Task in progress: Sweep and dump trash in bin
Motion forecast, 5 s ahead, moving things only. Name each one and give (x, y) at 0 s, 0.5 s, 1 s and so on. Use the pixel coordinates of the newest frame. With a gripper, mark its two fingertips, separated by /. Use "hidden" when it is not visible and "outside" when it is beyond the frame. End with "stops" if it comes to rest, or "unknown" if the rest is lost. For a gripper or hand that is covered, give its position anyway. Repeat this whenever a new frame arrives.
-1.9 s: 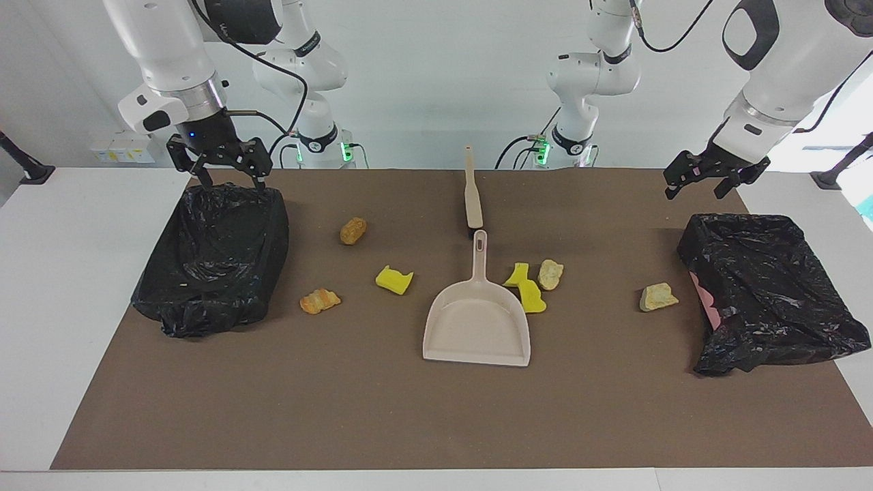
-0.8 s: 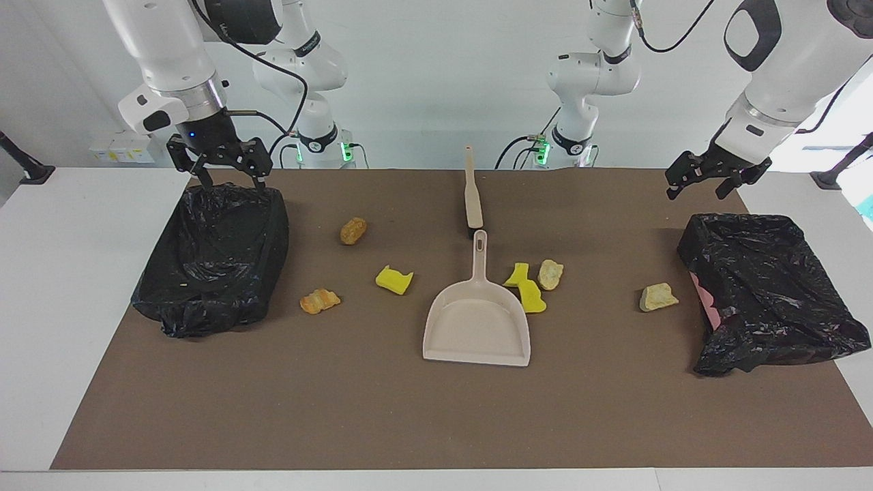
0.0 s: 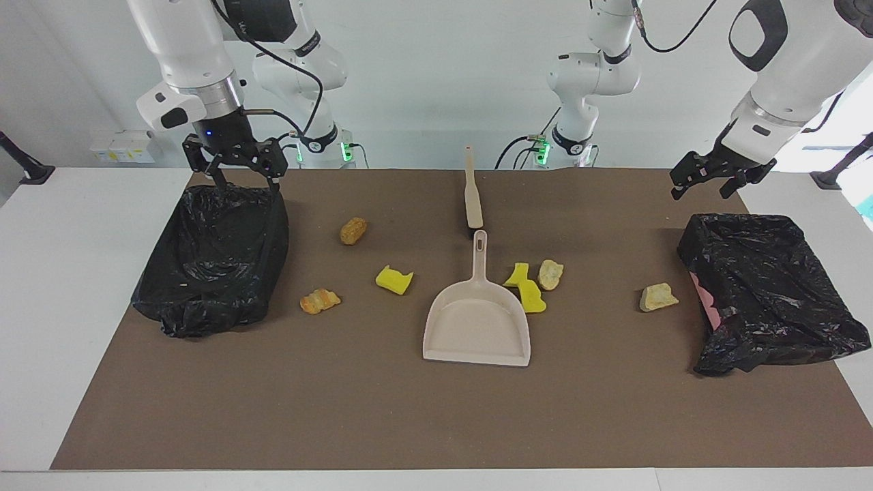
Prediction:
beige hand brush: (472, 195) (472, 195) (472, 195) (472, 195) (472, 195) hidden hidden hidden hidden (505, 200) (523, 205)
robot's left gripper: (678, 196)/(723, 194) (678, 196)/(723, 194) (675, 199)/(720, 197) (607, 211)/(647, 215) (539, 208)/(573, 218) (485, 187)/(516, 197) (454, 167)/(485, 174) (454, 172)/(479, 177) (468, 177)/(476, 178) (493, 173)/(502, 173) (525, 178)/(535, 178)
robot's right gripper: (243, 189)/(290, 193) (299, 211)/(345, 216) (364, 225)/(407, 232) (412, 230)/(453, 235) (440, 240)/(479, 244) (452, 255)/(488, 258) (457, 260)/(486, 262) (456, 264)/(483, 264) (454, 267)/(481, 265) (457, 269)/(480, 267) (464, 270)/(476, 268)

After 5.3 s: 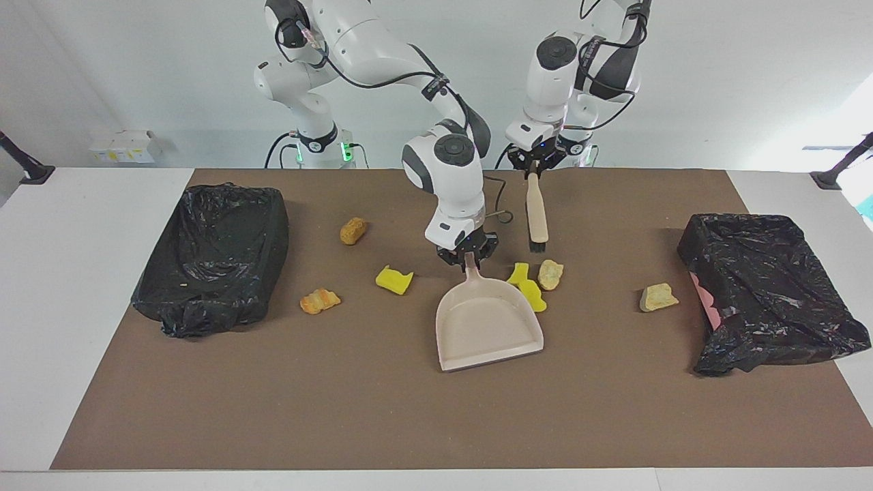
beige dustpan: (486, 315) (468, 322) (463, 316) (450, 291) (447, 280) stops
beige hand brush: (536, 209) (632, 249) (661, 259) (672, 281) (618, 282) (563, 275) (510, 262) (506, 252) (518, 243) (521, 230) (496, 240)
yellow sponge piece: (517, 276) (517, 276) (517, 276) (518, 274) (518, 274) (508, 270) (481, 259) (468, 255) (467, 255) (465, 255) (451, 263)
yellow sponge piece: (532, 296) (532, 296) (532, 296) (529, 296) (529, 296) (508, 289) (453, 272) (441, 269) (441, 269) (440, 270) (442, 281)
small pale bread piece: (550, 274) (550, 274) (550, 274) (550, 274) (549, 274) (536, 267) (508, 251) (495, 247) (494, 247) (491, 248) (473, 255)
pale bread wedge: (657, 297) (657, 297) (657, 297) (643, 297) (598, 293) (543, 286) (495, 278) (465, 276) stops
robot's left gripper: (549, 187)/(559, 187) (615, 217)/(626, 216) (667, 249)/(678, 247) (654, 258)/(664, 257) (587, 253)/(597, 253) (512, 243)/(522, 244) (469, 231)/(479, 232) (485, 224)/(494, 224) (512, 208)/(521, 206) (493, 210)/(502, 208) (468, 221)/(477, 220)
robot's right gripper: (457, 275)/(469, 271) (422, 286)/(431, 278) (407, 281)/(412, 271) (401, 281)/(403, 270) stops

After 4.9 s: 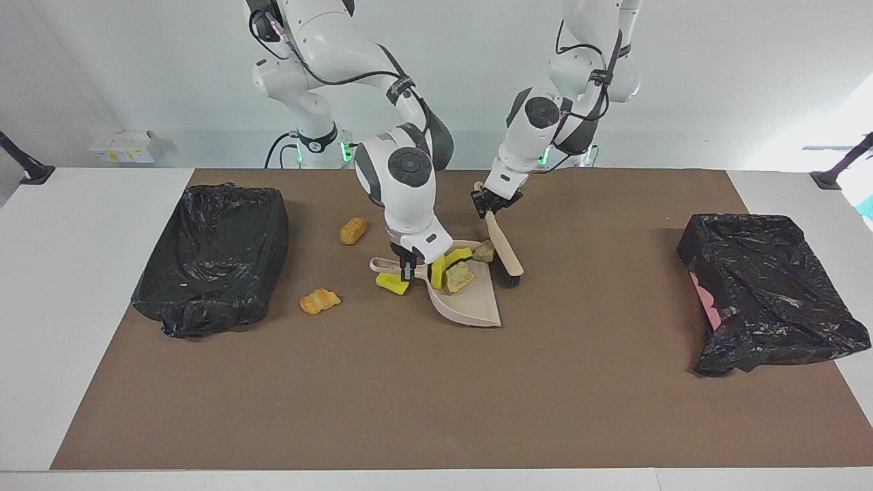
beige dustpan: (454, 281) (452, 284) (445, 286) (391, 282) (293, 257) (221, 230) (196, 224) (199, 224) (195, 214) (186, 204) (182, 195)
beige hand brush: (502, 239) (486, 246) (500, 248) (498, 235) (481, 209) stops
yellow sponge piece: (458, 256) (434, 282) (430, 290) (378, 287) (278, 265) (207, 237) (182, 229) (199, 232) (220, 233) (218, 223) (216, 216)
yellow sponge piece: (438, 273) (462, 305) (479, 316) (426, 311) (323, 282) (248, 251) (224, 252) (233, 264) (239, 270) (234, 274) (232, 276)
small pale bread piece: (483, 252) (446, 262) (440, 265) (394, 259) (298, 234) (227, 208) (203, 203) (227, 207) (254, 211) (249, 212) (247, 213)
pale bread wedge: (460, 276) (458, 279) (454, 283) (404, 278) (307, 253) (235, 226) (209, 223) (226, 234) (243, 243) (238, 243) (236, 243)
robot's left gripper: (473, 221)/(482, 220) (468, 225)/(477, 224) (484, 228)/(492, 227) (482, 210)/(491, 210) (464, 180)/(473, 180) (462, 188)/(477, 186) (485, 212)/(517, 210) (547, 232)/(583, 231) (615, 217)/(655, 219) (652, 194)/(698, 195) (651, 192)/(697, 193)
robot's right gripper: (406, 280)/(406, 269) (405, 283)/(405, 272) (405, 284)/(406, 272) (351, 279)/(354, 267) (234, 255)/(239, 243) (165, 227)/(169, 215) (124, 211)/(129, 200) (141, 206)/(147, 195) (138, 186)/(144, 174) (126, 171)/(133, 159) (128, 157)/(136, 146)

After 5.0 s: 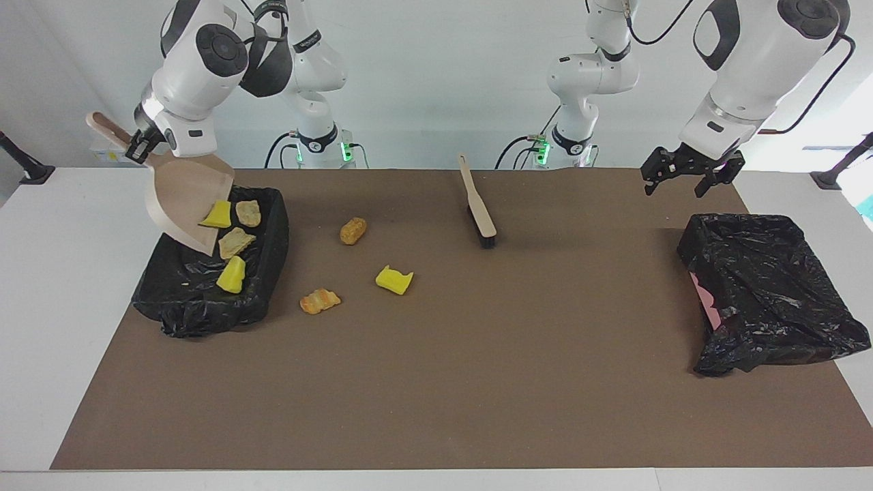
beige dustpan: (183, 195) (176, 188) (184, 188) (258, 224) (349, 273) (418, 306) (475, 316) (500, 318) stops
robot's right gripper: (129, 158)/(136, 147) (131, 150)/(138, 140) (135, 145)/(143, 135) (206, 183)/(217, 174) (311, 225)/(325, 219) (405, 251)/(419, 249) (466, 265)/(480, 265) (490, 270)/(503, 269) (487, 269)/(500, 268) (473, 264)/(506, 263) (465, 212)/(503, 208)

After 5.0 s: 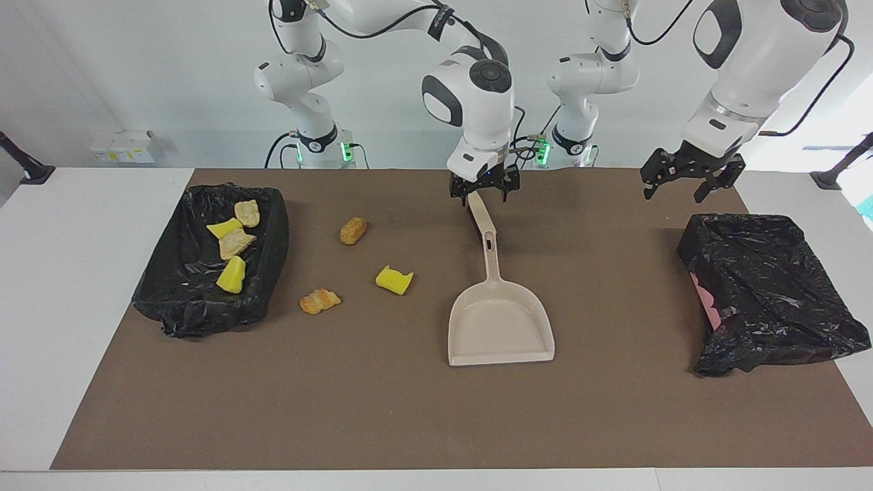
beige dustpan: (499, 315) (499, 315) (499, 315) (499, 315) (499, 315) (485, 318) (507, 324) (520, 306) (519, 285) (488, 271) (476, 269)
beige hand brush: (479, 206) (479, 206) (479, 206) (475, 202) (464, 191) (409, 186) (354, 187) (347, 204) (355, 233) (367, 256) (411, 244)
yellow sponge piece: (394, 280) (394, 280) (394, 280) (394, 280) (394, 280) (394, 280) (394, 280) (394, 280) (394, 280) (394, 280) (434, 276)
brown nugget: (353, 230) (353, 230) (353, 230) (353, 230) (353, 230) (353, 230) (353, 230) (367, 235) (392, 245) (427, 247) (427, 247)
robot's left gripper: (651, 196)/(698, 199) (603, 211)/(651, 216) (547, 236)/(591, 242) (490, 258)/(529, 264) (471, 256)/(505, 262) (486, 262)/(499, 264) (518, 264)/(532, 268) (562, 246)/(575, 254) (570, 245)/(578, 255) (537, 242)/(542, 253) (524, 243)/(529, 253)
robot's right gripper: (465, 206)/(502, 202) (457, 176)/(488, 169) (455, 176)/(478, 171) (463, 175)/(472, 173) (454, 161)/(463, 160) (412, 149)/(421, 151) (365, 148)/(374, 152) (356, 162)/(364, 167) (364, 194)/(373, 196) (369, 220)/(379, 221) (399, 209)/(408, 208)

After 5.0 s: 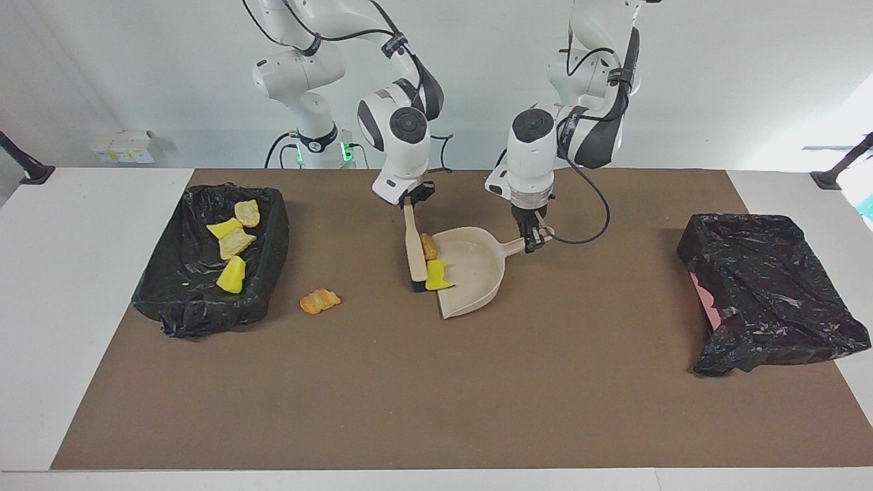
beige dustpan: (475, 269) (473, 271) (469, 277) (469, 281) (467, 278) (460, 267) (455, 262) (458, 263) (493, 277) (537, 291) (569, 277)
beige hand brush: (415, 243) (421, 242) (385, 259) (313, 288) (302, 293) (342, 282) (397, 265) (432, 254) (434, 242) (435, 221) (449, 183)
yellow sponge piece: (438, 276) (463, 270) (465, 274) (466, 278) (464, 276) (460, 263) (462, 254) (467, 252) (501, 265) (545, 277) (578, 263)
brown nugget: (427, 247) (458, 245) (462, 252) (460, 255) (457, 252) (452, 241) (448, 237) (452, 239) (485, 251) (527, 262) (557, 247)
small orange croissant: (319, 300) (319, 300) (319, 300) (319, 300) (319, 300) (355, 288) (412, 272) (450, 268) (481, 284) (523, 297) (554, 285)
robot's left gripper: (525, 243)/(529, 253) (520, 250)/(524, 259) (521, 251)/(526, 261) (519, 251)/(525, 260) (515, 246)/(521, 255) (508, 235)/(514, 243) (503, 232)/(509, 241) (505, 237)/(509, 246) (542, 257)/(548, 267) (594, 262)/(601, 273) (636, 245)/(644, 257)
robot's right gripper: (402, 207)/(411, 206) (428, 194)/(437, 191) (376, 218)/(386, 217) (305, 243)/(316, 244) (296, 249)/(306, 250) (341, 238)/(351, 238) (394, 224)/(404, 223) (418, 213)/(428, 212) (416, 212)/(427, 211) (425, 181)/(435, 180) (441, 149)/(451, 148)

